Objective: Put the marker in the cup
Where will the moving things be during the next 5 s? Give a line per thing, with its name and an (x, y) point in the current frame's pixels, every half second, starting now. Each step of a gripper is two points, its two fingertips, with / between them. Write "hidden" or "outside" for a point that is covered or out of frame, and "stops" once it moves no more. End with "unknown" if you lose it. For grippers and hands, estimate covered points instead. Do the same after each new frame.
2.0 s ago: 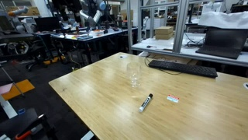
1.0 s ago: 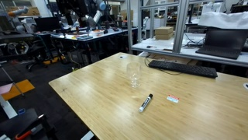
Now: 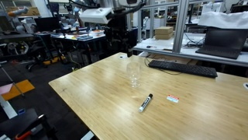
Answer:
black and white marker: (146, 103) (146, 103) (146, 103) (146, 103) (146, 103) (146, 103) (146, 103) (146, 103) (146, 103) (147, 93) (151, 72)
gripper: (130, 56)/(116, 51) (133, 65)/(119, 59) (135, 69)/(121, 63) (148, 86)/(130, 79) (154, 88)/(136, 82) (153, 90)/(136, 83) (154, 92)/(138, 86) (156, 99)/(140, 93) (153, 101)/(138, 94) (149, 101)/(142, 97) (149, 99)/(146, 97)

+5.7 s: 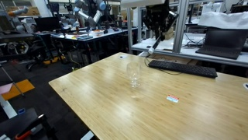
black and white marker: (156, 44) (139, 31) (126, 48) (132, 52) (136, 49) (136, 50) (136, 51) (137, 52) (135, 56) (137, 63) (138, 68)
gripper: (163, 39)/(159, 39) (146, 23)/(143, 23) (132, 44)/(129, 43) (137, 48)/(134, 48) (139, 44)/(136, 44) (141, 48)/(138, 47) (142, 49)/(139, 48) (140, 47)/(138, 47) (140, 52)/(137, 51) (140, 61)/(138, 60) (142, 62)/(136, 60)

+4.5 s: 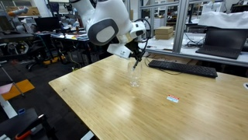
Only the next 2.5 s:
black and white marker: (137, 63) (138, 68) (135, 70) stops
gripper: (140, 60)/(138, 60) (141, 62)/(136, 60) (144, 62)/(133, 58) (142, 61)/(131, 57) (143, 58)/(131, 54) (140, 46)/(127, 43)

